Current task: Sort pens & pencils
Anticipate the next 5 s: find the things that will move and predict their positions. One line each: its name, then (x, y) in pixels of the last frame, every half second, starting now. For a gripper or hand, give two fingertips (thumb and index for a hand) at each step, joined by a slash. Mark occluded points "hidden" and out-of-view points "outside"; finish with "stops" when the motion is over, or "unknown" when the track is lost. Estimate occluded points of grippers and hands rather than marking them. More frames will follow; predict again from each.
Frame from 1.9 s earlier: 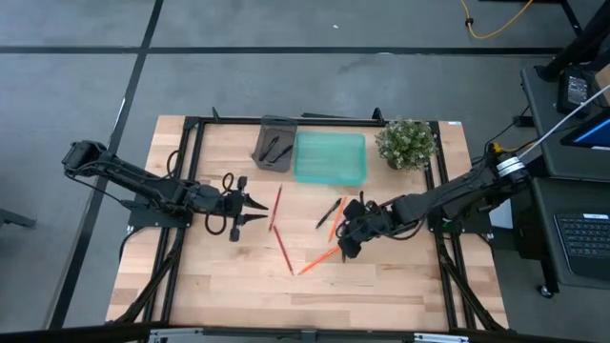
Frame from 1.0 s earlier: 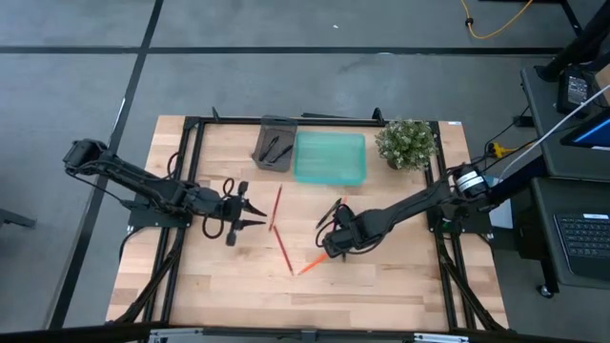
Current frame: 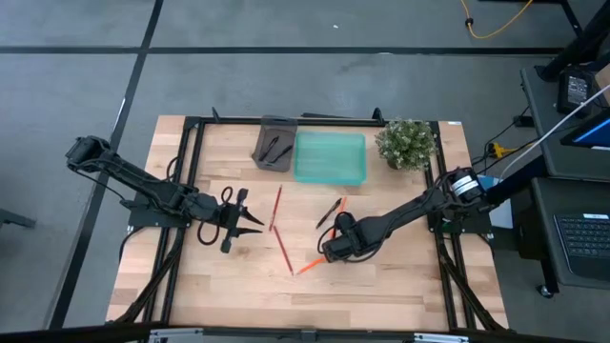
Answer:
black pen: hidden hidden hidden hidden (328, 230) (306, 232) (291, 228) (287, 228) (286, 227) (285, 227) (284, 221)
robot's left gripper: (264, 226)/(263, 232) (264, 226)/(262, 232) (264, 226)/(262, 232) (264, 226)/(262, 232) (264, 223)/(263, 229) (268, 219)/(266, 225) (274, 219)/(272, 226) (282, 220)/(280, 227) (285, 221)/(283, 227) (284, 224)/(284, 225) (285, 219)/(285, 221)
robot's right gripper: (343, 245)/(351, 242) (349, 243)/(351, 242) (348, 243)/(349, 242) (340, 236)/(341, 235) (332, 234)/(333, 233) (304, 236)/(305, 234) (288, 231)/(289, 229) (286, 227)/(286, 226) (285, 228)/(286, 226) (285, 228)/(286, 226) (285, 231)/(287, 221)

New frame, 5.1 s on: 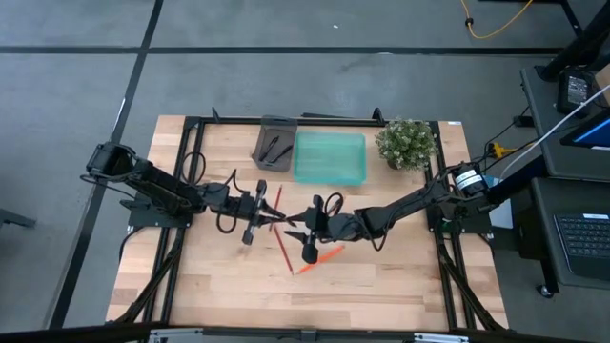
black pen: (284, 219) (287, 198) (284, 171) (279, 151) (276, 144) (274, 143) (273, 142) hidden (273, 145) stops
robot's left gripper: (286, 218)/(285, 219) (289, 197)/(288, 199) (287, 172)/(288, 174) (279, 146)/(280, 147) (274, 139)/(275, 140) (273, 138)/(274, 139) (278, 133)/(279, 134) (280, 139)/(280, 140) (279, 144)/(279, 145) (282, 146)/(284, 150) (287, 142)/(289, 147)
robot's right gripper: (285, 233)/(288, 220) (297, 205)/(305, 192) (301, 190)/(309, 179) (310, 180)/(318, 169) (302, 181)/(310, 169) (301, 183)/(301, 182) (303, 184)/(303, 184) (301, 185)/(301, 185) stops

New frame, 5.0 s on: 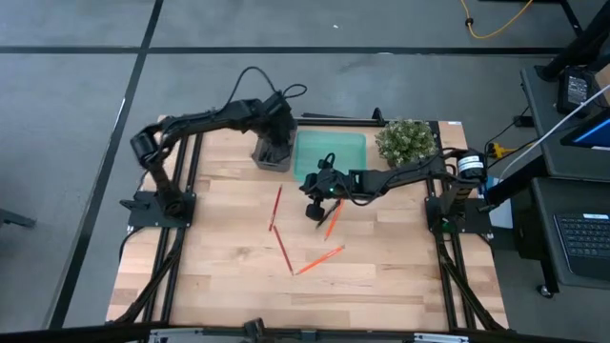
black pen: (329, 213) (329, 213) (329, 213) (329, 213) (329, 213) (329, 213) (329, 213) (327, 213) (322, 212) (315, 215) (305, 217)
robot's left gripper: (287, 142)/(289, 147) (287, 168)/(287, 175) (273, 201)/(272, 208) (272, 206)/(271, 213) stops
robot's right gripper: (300, 189)/(300, 189) (307, 205)/(307, 205) (320, 216)/(320, 216) (329, 215)/(329, 211) (332, 219)/(329, 209) (330, 217)/(327, 207) (332, 219)/(329, 210) (333, 218)/(332, 217) (329, 218)/(328, 217) (320, 219)/(320, 218) (310, 218)/(309, 217)

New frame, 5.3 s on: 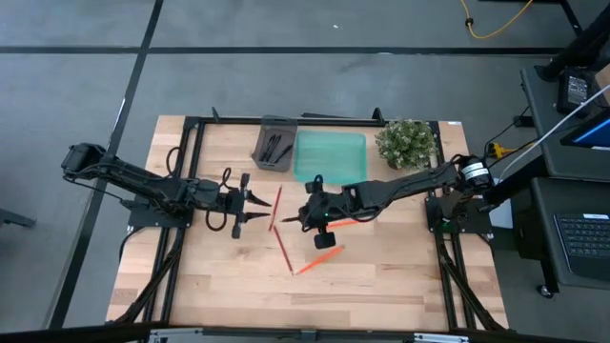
black pen: (298, 218) (299, 214) (299, 210) (299, 210) (298, 209) (298, 209) (298, 208) (290, 201) (280, 192) (271, 180) (267, 167)
human hand: outside outside outside outside outside outside outside outside outside (56, 280)/(59, 292) (78, 184)/(78, 196)
robot's left gripper: (272, 207)/(271, 214) (275, 207)/(274, 215) (284, 206)/(282, 214) (285, 204)/(283, 212) (288, 206)/(286, 214) (296, 206)/(294, 214) (296, 209)/(295, 212) (296, 208)/(295, 210) (294, 198)/(294, 201) (281, 178)/(281, 181) (274, 154)/(275, 156)
robot's right gripper: (300, 219)/(300, 217) (289, 218)/(289, 216) (293, 213)/(293, 211) (292, 212)/(292, 211) (292, 210)/(292, 209) (292, 212)/(292, 210) (292, 212)/(292, 210) (292, 212)/(292, 210) (298, 213)/(299, 204) (317, 219)/(318, 218) (318, 219)/(318, 218)

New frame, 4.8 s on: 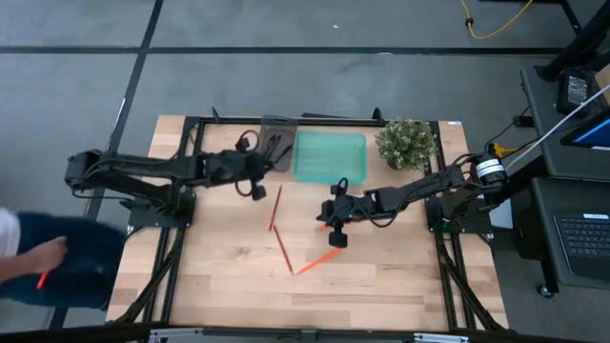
black pen: (267, 167) hidden hidden hidden (280, 147) (280, 152) stops
human hand: (66, 238)/(66, 250) (95, 104)/(97, 114) (103, 40)/(102, 50) (117, 48)/(112, 55) outside outside outside outside outside outside outside
robot's left gripper: (274, 164)/(275, 166) (278, 142)/(279, 144) (275, 137)/(276, 138) (281, 138)/(282, 140) (282, 140)/(283, 142) (283, 140)/(286, 146) (288, 140)/(290, 147) (286, 180)/(285, 188) (273, 219)/(270, 228) (267, 226)/(263, 235) (268, 221)/(265, 230)
robot's right gripper: (318, 219)/(318, 219) (319, 219)/(319, 218) (319, 216)/(319, 215) (319, 211)/(319, 210) (319, 211)/(319, 210) (318, 211)/(319, 210) (319, 211)/(319, 210) (319, 217)/(319, 216) (314, 226)/(314, 224) (314, 228)/(313, 221) (335, 225)/(336, 211)

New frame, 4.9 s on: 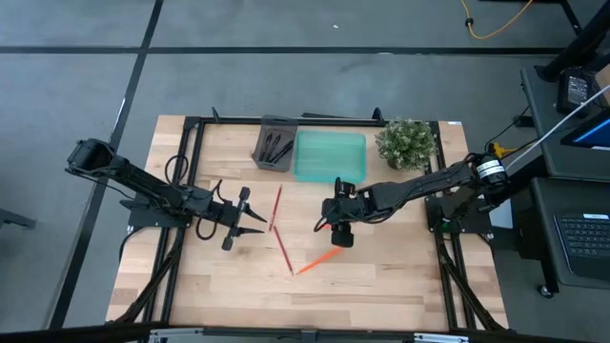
robot's right gripper: (330, 224)/(332, 210) (341, 226)/(342, 214) (344, 232)/(344, 220) (343, 234)/(343, 222) (342, 233)/(342, 221) (342, 232)/(341, 221) (341, 229)/(340, 222) stops

